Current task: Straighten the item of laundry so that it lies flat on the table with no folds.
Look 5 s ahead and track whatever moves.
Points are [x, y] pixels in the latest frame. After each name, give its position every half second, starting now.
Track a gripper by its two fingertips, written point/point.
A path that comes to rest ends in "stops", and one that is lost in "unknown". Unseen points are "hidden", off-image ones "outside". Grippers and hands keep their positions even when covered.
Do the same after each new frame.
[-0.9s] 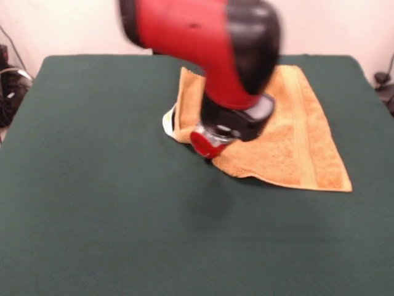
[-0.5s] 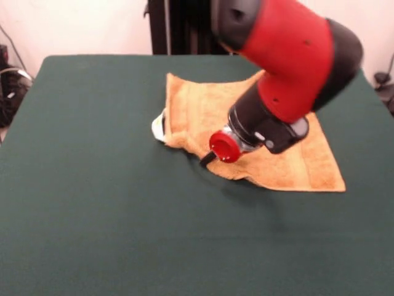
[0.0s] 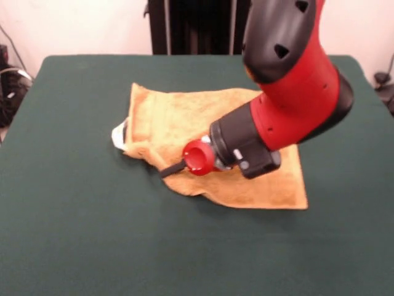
orange towel: [218, 146] [197, 151] [185, 153] [183, 153] [183, 153] [184, 153] [186, 154] [189, 154] stops
gripper: [158, 169]/[158, 169] [136, 168]/[136, 168] [121, 168]/[121, 168] [117, 162]/[117, 162] [119, 157]/[119, 157] [120, 155]/[120, 155] [122, 151]/[122, 151] [124, 143]/[124, 143] [127, 139]/[127, 139] [127, 141]/[127, 141] [130, 139]/[130, 139]

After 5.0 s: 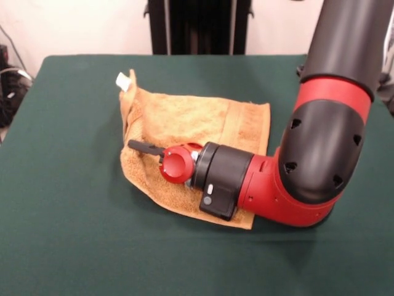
gripper: [130, 139]/[130, 139] [134, 133]/[134, 133] [136, 132]/[136, 132] [138, 130]/[138, 130] [141, 126]/[141, 126] [136, 135]/[136, 135] [129, 143]/[129, 143] [129, 143]/[129, 143] [133, 140]/[133, 140] [135, 139]/[135, 139] [130, 145]/[130, 145]

